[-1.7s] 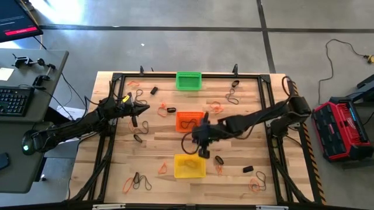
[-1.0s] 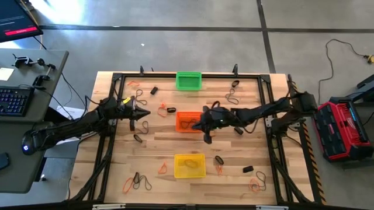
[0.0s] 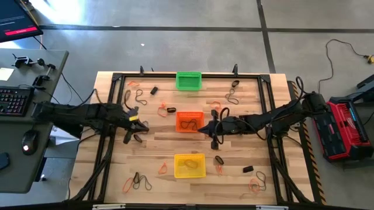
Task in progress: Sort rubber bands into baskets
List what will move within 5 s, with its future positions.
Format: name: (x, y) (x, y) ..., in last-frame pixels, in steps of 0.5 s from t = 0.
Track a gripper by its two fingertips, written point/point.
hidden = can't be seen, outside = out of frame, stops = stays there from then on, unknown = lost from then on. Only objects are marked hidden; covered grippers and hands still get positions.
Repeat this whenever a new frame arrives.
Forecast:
robot's left gripper: (149, 130)/(149, 130) (146, 138)/(146, 139) (143, 140)/(143, 143) (137, 140)/(137, 144) (141, 141)/(141, 141) (155, 128)/(155, 128) (172, 98)/(172, 98) (187, 81)/(187, 81) (186, 78)/(186, 78) (186, 81)/(186, 82) (188, 80)/(188, 83)
robot's right gripper: (198, 131)/(198, 131) (199, 134)/(199, 134) (198, 134)/(198, 134) (198, 134)/(198, 134) (198, 134)/(198, 134) (199, 134)/(199, 134) (197, 127)/(197, 127) (197, 117)/(197, 117) stops

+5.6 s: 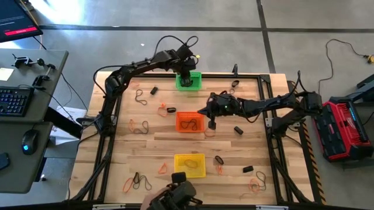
robot's left gripper: (189, 73)/(190, 75) (199, 72)/(199, 72) (193, 76)/(193, 76) (181, 90)/(181, 90) (178, 103)/(178, 103) (178, 115)/(178, 115) stops
robot's right gripper: (198, 112)/(198, 112) (197, 111)/(197, 111) (198, 112)/(198, 112) (204, 108)/(204, 108) (212, 105)/(214, 101) (211, 107)/(213, 103) (212, 105)/(212, 105) (205, 104)/(205, 104) (198, 134)/(198, 134) (193, 160)/(193, 160) (194, 166)/(194, 166)

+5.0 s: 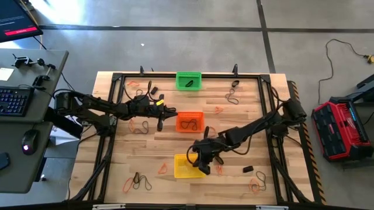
robot's left gripper: (178, 114)/(178, 114) (178, 114)/(178, 114) (178, 114)/(178, 114) (178, 114)/(178, 114) (178, 114)/(178, 114) (178, 113)/(178, 113) (178, 113)/(178, 113) (178, 113)/(178, 113) (166, 105)/(166, 105) (162, 104)/(162, 105) (162, 102)/(164, 106)
robot's right gripper: (194, 166)/(194, 166) (193, 167)/(193, 167) (194, 165)/(194, 165) (192, 165)/(192, 165) (195, 162)/(195, 162) (190, 163)/(190, 163) (189, 163)/(190, 163) (188, 164)/(192, 162) (196, 146)/(196, 145) (195, 128)/(195, 128) (198, 124)/(198, 124)

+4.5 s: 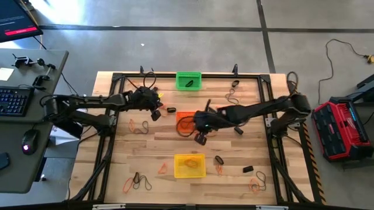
robot's left gripper: (162, 104)/(162, 105) (162, 102)/(164, 106) (163, 103)/(165, 105) (166, 107)/(166, 107) (169, 114)/(169, 114) (179, 133)/(179, 133) (184, 146)/(184, 146) (180, 162)/(180, 162) (184, 163)/(184, 163) (185, 162)/(184, 162) (186, 160)/(184, 161)
robot's right gripper: (195, 128)/(195, 128) (198, 124)/(198, 124) (196, 123)/(196, 123) (196, 123)/(196, 123) (201, 123)/(201, 123) (201, 122)/(201, 122) (204, 122)/(204, 122) (206, 123)/(206, 123) stops

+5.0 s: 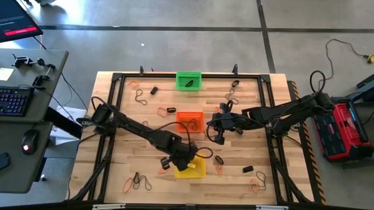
thin black rubber band: (142, 128) hidden hidden hidden hidden hidden hidden hidden (154, 127) hidden (188, 121)
robot's left gripper: (186, 160)/(184, 161) (183, 150)/(183, 150) (164, 135)/(164, 135) (149, 130)/(149, 130) (147, 128)/(147, 132) (146, 128)/(147, 132) (148, 128)/(148, 130) (149, 126)/(149, 126) (163, 118)/(163, 118) (182, 115)/(182, 115) (192, 117)/(192, 117)

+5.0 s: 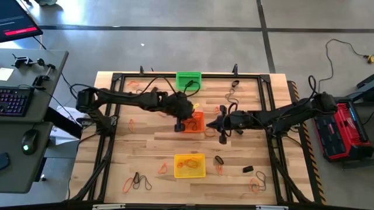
robot's left gripper: (192, 117)/(192, 117) (194, 119)/(194, 119) (196, 119)/(196, 119) (192, 120)/(192, 120) (190, 120)/(190, 121) (185, 119)/(184, 124) (160, 133)/(158, 138) (137, 154)/(134, 160) (133, 169)/(132, 175) (131, 178)/(132, 183) (132, 173)/(135, 177)

